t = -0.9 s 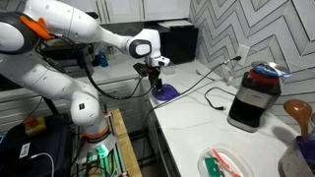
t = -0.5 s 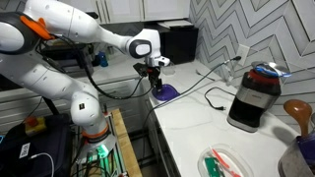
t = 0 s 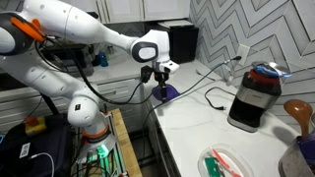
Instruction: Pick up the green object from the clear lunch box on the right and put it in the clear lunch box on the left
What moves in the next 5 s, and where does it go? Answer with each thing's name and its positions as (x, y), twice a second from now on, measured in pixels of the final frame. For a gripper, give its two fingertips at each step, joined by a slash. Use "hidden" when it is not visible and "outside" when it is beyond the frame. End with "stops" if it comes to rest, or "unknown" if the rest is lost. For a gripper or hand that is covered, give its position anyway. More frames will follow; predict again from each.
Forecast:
green packet: (213, 168) (213, 168) (213, 168) (213, 168) (213, 168) (213, 168) (213, 168) (214, 169) (208, 140) (202, 110) (197, 87)
gripper: (164, 103)/(162, 94) (168, 120)/(171, 108) (171, 123)/(177, 111) (189, 158)/(203, 143) (204, 163)/(223, 155) (206, 168)/(229, 168) (215, 166)/(224, 167) (219, 168)/(219, 168) (236, 154)/(236, 154) (221, 102)/(221, 102) (196, 78)/(196, 78)

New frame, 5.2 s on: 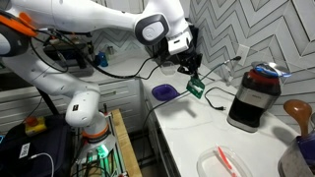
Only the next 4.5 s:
green packet: (195, 87) (190, 73) (175, 53) (168, 54) (162, 55) (164, 59) (168, 62) (168, 62) (168, 64) (168, 67)
gripper: (196, 78)/(196, 78) (190, 65)/(190, 65) (175, 47)/(175, 46) (175, 44)/(175, 44) (163, 46)/(163, 46) (165, 54)/(165, 54) (170, 56)/(170, 56) (169, 56)/(169, 56) (169, 57)/(169, 55) (173, 55)/(175, 47)

